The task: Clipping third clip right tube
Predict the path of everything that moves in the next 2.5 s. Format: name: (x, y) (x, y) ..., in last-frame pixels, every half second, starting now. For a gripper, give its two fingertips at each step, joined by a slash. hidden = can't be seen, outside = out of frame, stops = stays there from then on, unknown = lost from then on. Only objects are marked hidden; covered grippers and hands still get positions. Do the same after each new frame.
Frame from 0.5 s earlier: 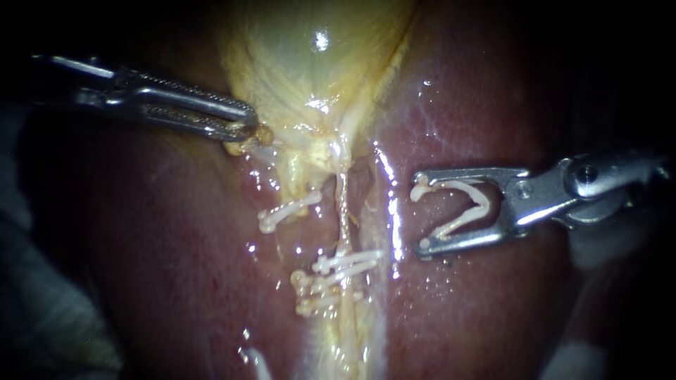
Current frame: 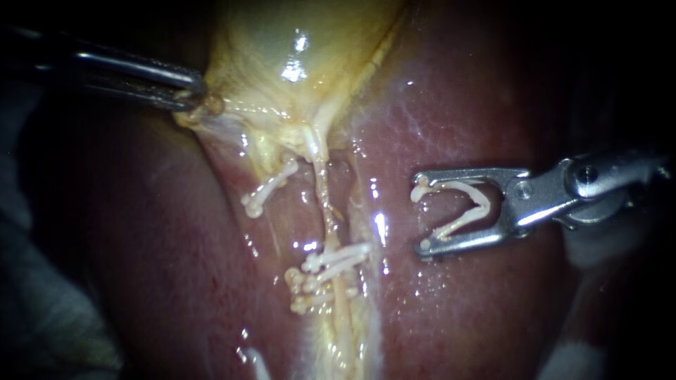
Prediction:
white surgical clip: (452, 212) (428, 199) (368, 195) (322, 198) (312, 192) (308, 187)
left gripper: (204, 81)/(196, 103) (192, 74)/(184, 96) stops
right gripper: (415, 177)/(418, 251) (393, 169)/(390, 237) (337, 167)/(328, 223) (293, 181)/(281, 224) (275, 178)/(272, 214) (270, 183)/(265, 205)

